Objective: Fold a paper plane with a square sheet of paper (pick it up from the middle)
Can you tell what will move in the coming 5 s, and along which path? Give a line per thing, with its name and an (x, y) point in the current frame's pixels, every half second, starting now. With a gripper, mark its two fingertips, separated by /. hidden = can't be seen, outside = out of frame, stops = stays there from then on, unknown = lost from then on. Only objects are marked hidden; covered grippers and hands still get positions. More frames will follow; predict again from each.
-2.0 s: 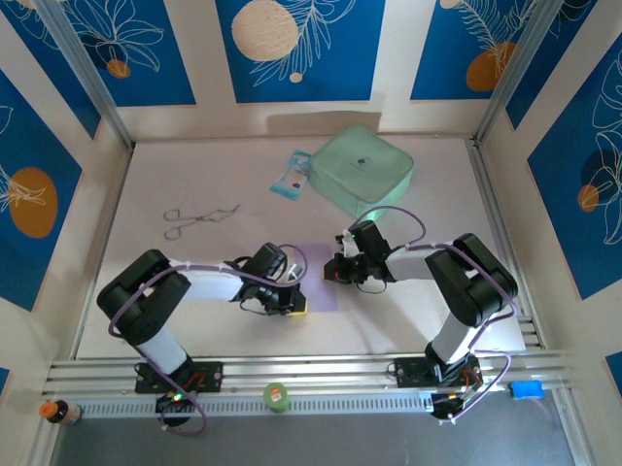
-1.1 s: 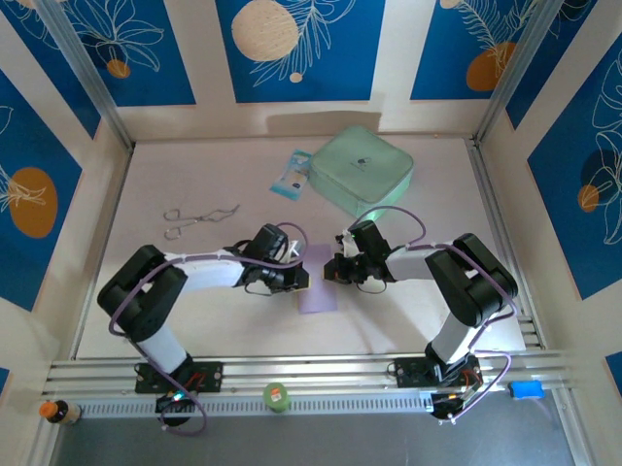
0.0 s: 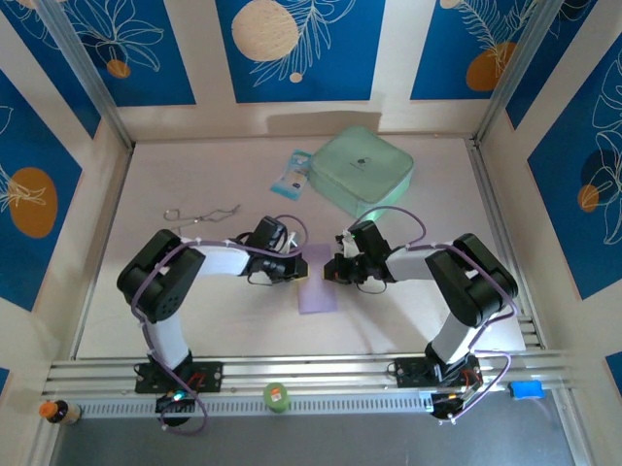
robot's left gripper: (307, 275)/(308, 275) (307, 273)/(308, 272) (305, 281)/(306, 280) (302, 278)/(303, 278) (309, 260)/(310, 260) (307, 258)/(308, 258) (307, 258)/(309, 258) (308, 259)/(309, 258) (308, 259)/(309, 258) (308, 258)/(312, 257) (306, 246)/(312, 243)
robot's right gripper: (325, 276)/(325, 276) (325, 276)/(325, 276) (325, 276)/(325, 276) (325, 276)/(325, 276) (325, 272)/(329, 273) (328, 288)/(339, 294) (332, 303)/(344, 309) (326, 296)/(336, 302) (325, 284)/(334, 289) (329, 283)/(331, 284) (331, 278)/(332, 278)

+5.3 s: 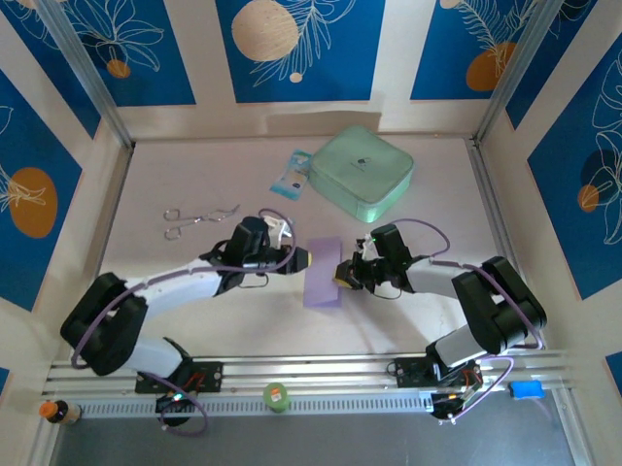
robot's left gripper: (304, 258)/(310, 258) (323, 286)/(331, 298) (335, 294)/(343, 312) (326, 287)/(334, 303) (327, 289)/(333, 299) (331, 294)/(331, 295) (332, 290)/(333, 291) (332, 289)/(333, 290) (331, 290)/(332, 291) (331, 290)/(332, 290) (326, 285)/(326, 285)
robot's right gripper: (334, 277)/(335, 278) (332, 273)/(334, 274) (332, 272)/(334, 274) (332, 272)/(334, 274) (332, 272)/(334, 274) (333, 272)/(336, 274) (347, 269)/(353, 273) (351, 291)/(351, 291) (342, 296)/(342, 296) (342, 298)/(342, 298) (346, 294)/(346, 294)

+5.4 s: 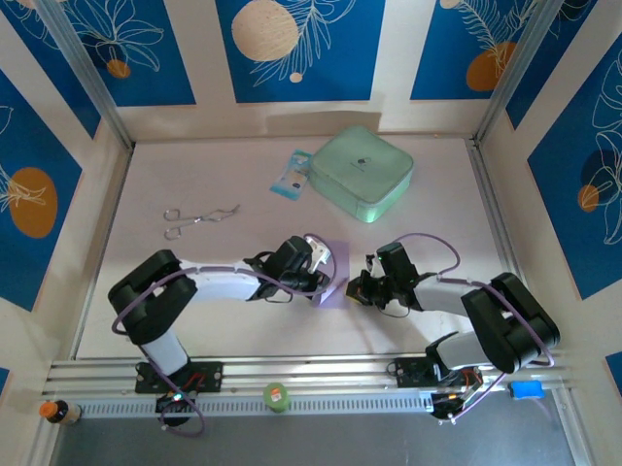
robot's left gripper: (326, 282)/(327, 282) (325, 279)/(326, 279) (325, 283)/(325, 283) (320, 286)/(321, 286) (312, 288)/(313, 288) (312, 288)/(313, 288) (312, 288)/(313, 288) (312, 288)/(312, 288) (313, 284)/(313, 284) stops
robot's right gripper: (347, 293)/(347, 293) (348, 292)/(348, 292) (348, 288)/(348, 289) (344, 289)/(346, 290) (340, 288)/(340, 288) (336, 289)/(336, 289) stops

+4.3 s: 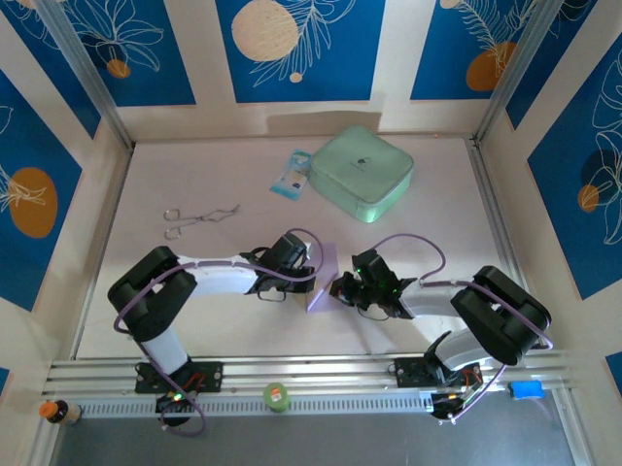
robot's right gripper: (332, 290)/(333, 290) (332, 290)/(333, 290) (333, 290)/(333, 290) (333, 290)/(333, 290) (333, 290)/(333, 290) (333, 290)/(333, 290) (333, 290)/(333, 290) (324, 276)/(324, 276) (320, 281)/(320, 281) (324, 283)/(325, 283) (329, 278)/(329, 278)

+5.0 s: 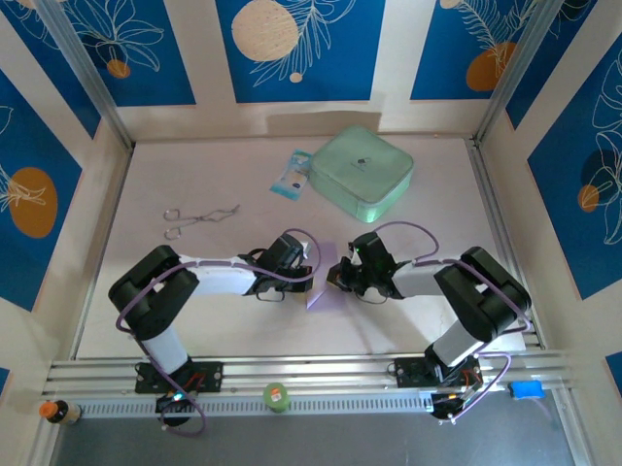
robot's left gripper: (309, 282)/(310, 282) (309, 282)/(310, 282) (310, 282)/(310, 282) (310, 282)/(310, 282) (310, 282)/(310, 282) (310, 282)/(310, 282) (303, 273)/(310, 274) (326, 290)/(326, 290) (325, 297)/(325, 297) (322, 299)/(323, 299) (319, 303)/(319, 303)

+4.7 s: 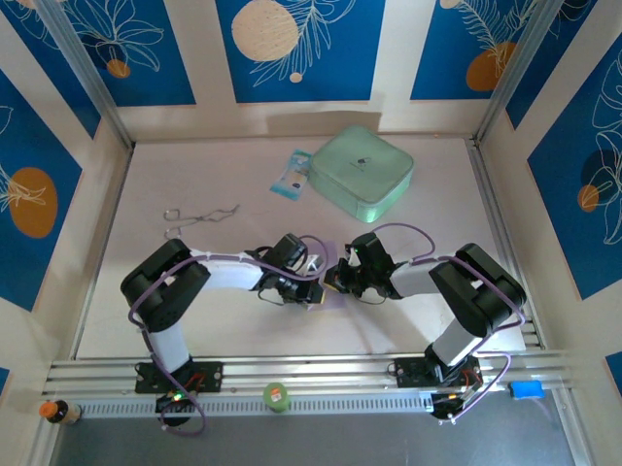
robot's left gripper: (321, 301)/(321, 301) (315, 307)/(315, 307) (311, 305)/(311, 305) (316, 296)/(317, 296) (315, 298)/(315, 298) (316, 298)/(316, 298) (318, 298)/(318, 298) (318, 298)/(318, 298) (327, 285)/(327, 285) (324, 293)/(325, 293) (313, 303)/(314, 303)
robot's right gripper: (325, 280)/(325, 280) (325, 280)/(326, 281) (325, 280)/(325, 280) (325, 280)/(326, 280) (320, 275)/(320, 275) (328, 279)/(328, 279) (344, 268)/(344, 268) (333, 273)/(333, 274) stops

